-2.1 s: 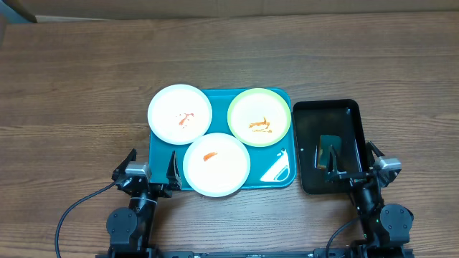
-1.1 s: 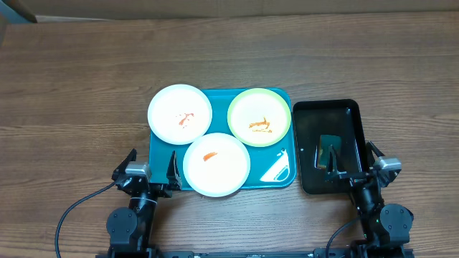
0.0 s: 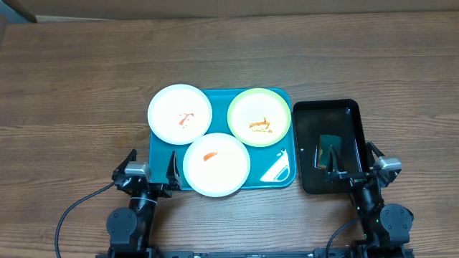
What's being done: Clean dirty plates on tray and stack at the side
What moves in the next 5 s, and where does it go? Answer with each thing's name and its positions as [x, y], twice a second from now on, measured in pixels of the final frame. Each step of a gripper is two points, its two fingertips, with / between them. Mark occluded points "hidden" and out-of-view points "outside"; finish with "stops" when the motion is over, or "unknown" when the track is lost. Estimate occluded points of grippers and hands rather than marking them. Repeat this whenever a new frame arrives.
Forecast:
robot's left gripper: [136, 151]/[173, 152] [133, 160]/[171, 158] [132, 158]/[171, 154] [151, 163]/[181, 157] [178, 176]/[193, 173] [188, 176]/[189, 176] [191, 173]/[191, 173] stops
robot's right gripper: [332, 146]/[368, 144] [335, 149]/[370, 151] [329, 144]/[365, 151] [325, 134]/[361, 142] [325, 134]/[360, 142] [325, 133]/[360, 140] [325, 132]/[354, 139] [322, 147]/[341, 153] [321, 152]/[338, 157] [321, 158]/[340, 164] [324, 152]/[342, 158]

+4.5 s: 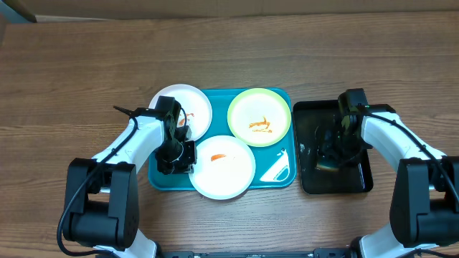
green and yellow sponge: [329, 153] [330, 154] [331, 155] [330, 155] [328, 154] [325, 154] [324, 155] [324, 153] [304, 151] [274, 149] [243, 147]
robot's right gripper: [321, 158]/[340, 164] [324, 152]/[342, 158] [324, 155]/[341, 161] [325, 156]/[342, 161] [318, 153]/[335, 157] [321, 155]/[333, 157] [326, 158]/[327, 158] [328, 142]/[328, 142] [327, 155]/[327, 155] [319, 130]/[319, 130] [252, 142]/[252, 142]

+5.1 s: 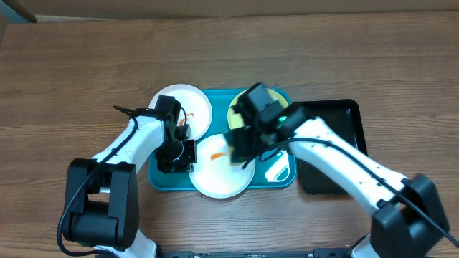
white plate: [222, 166] [222, 166] [222, 166] [225, 167] [225, 170] [224, 169] [221, 169] [208, 155] [198, 139] [212, 121] [219, 114]
green and yellow sponge: [237, 147] [221, 152] [212, 156] [232, 155] [244, 159] [242, 152] [245, 151] [288, 133] [318, 133] [319, 146] [319, 148]
robot's left gripper: [191, 171]/[191, 170] [191, 171]/[191, 170] [191, 171]/[191, 171] [193, 171]/[194, 171] [193, 172]/[193, 172] [193, 172]/[193, 172] [192, 174]/[192, 174] [173, 156]/[173, 156] [159, 141]/[160, 141] [178, 125]/[178, 125] [190, 113]/[190, 113]
robot's right gripper: [241, 148]/[241, 148] [227, 151]/[227, 151] [213, 160]/[213, 160] [243, 155]/[243, 155] [247, 159]/[247, 159] [244, 152]/[244, 152] [250, 161]/[250, 161] [300, 120]/[301, 120] [326, 138]/[326, 138] [323, 149]/[324, 149] [324, 151]/[324, 151]

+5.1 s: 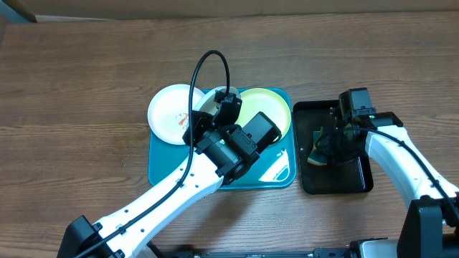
white plate: [219, 113] [198, 124] [176, 132] [149, 126] [115, 120] [107, 132] [105, 143] stops
robot's left gripper: [190, 114]/[190, 114] [163, 134]/[163, 134] [140, 142]/[140, 142] [119, 146]/[119, 146] [88, 144]/[88, 144] [77, 157]/[77, 157] [77, 171]/[84, 162] [100, 111]/[115, 101] [140, 91]/[164, 92] [144, 96]/[167, 98] [155, 109]/[163, 110]
robot's right gripper: [324, 151]/[324, 151] [326, 140]/[326, 140] [321, 151]/[321, 151] [324, 143]/[324, 143] [323, 152]/[323, 152] [323, 153]/[323, 153] [322, 154]/[323, 154] stops

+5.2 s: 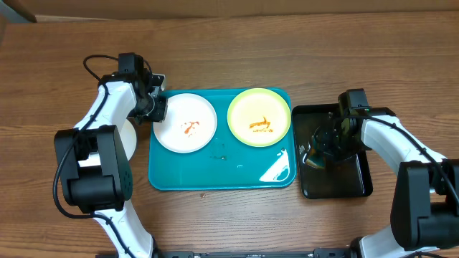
pale pink plate: [185, 123] [191, 127] [204, 138] [206, 154] [207, 154] [208, 154] [208, 154] [210, 153] stops
green and yellow sponge: [317, 154] [318, 155] [318, 158] [321, 150] [319, 146] [269, 139] [218, 147] [208, 160] [222, 149] [229, 144] [219, 134]
black water tray: [332, 150] [332, 152] [333, 155] [334, 157] stops
robot's left gripper: [156, 116]/[164, 116] [163, 127]/[167, 127] [177, 139]/[177, 139] [176, 160]/[176, 160] [177, 160]/[178, 160] [178, 160]/[178, 160] [180, 158]/[180, 158] stops
robot's right gripper: [321, 156]/[324, 157] [321, 157]/[324, 158] [324, 163]/[324, 163] [325, 152]/[325, 152] [324, 160]/[324, 160] [279, 130]/[279, 130] [217, 154]/[217, 154] [210, 165]/[210, 165] [231, 148]/[231, 148] [235, 148]/[235, 148] [224, 137]/[224, 137]

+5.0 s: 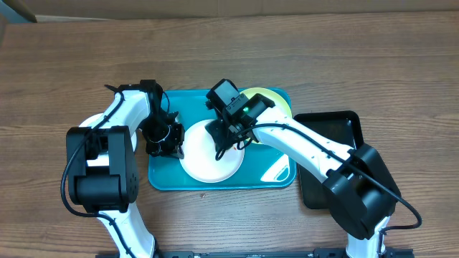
pale pink plate: [212, 150] [212, 151] [214, 153] [207, 146] [194, 142] [193, 155] [203, 169] [202, 166] [193, 155] [192, 153] [186, 155]
green and yellow sponge: [219, 134] [229, 142] [236, 150] [264, 126] [310, 128] [316, 149] [316, 150] [316, 150] [316, 150] [316, 150] [311, 146]
robot's left gripper: [182, 158]/[182, 158] [182, 158]/[182, 158] [184, 158]/[184, 158] [178, 156]/[178, 156] [157, 135]/[157, 135] [156, 153]/[156, 153] [172, 170]/[172, 170] [159, 159]/[160, 159] [162, 159]/[162, 159] [159, 156]/[159, 156] [153, 157]/[153, 157]
robot's right gripper: [224, 137]/[224, 137] [235, 142]/[235, 142] [240, 149]/[240, 149] [270, 119]/[270, 119] [322, 124]/[322, 124] [321, 149]/[321, 149] [321, 150]/[321, 150] [321, 150]/[321, 150] [321, 150]/[321, 150] [321, 150]/[321, 150] [315, 147]/[315, 147]

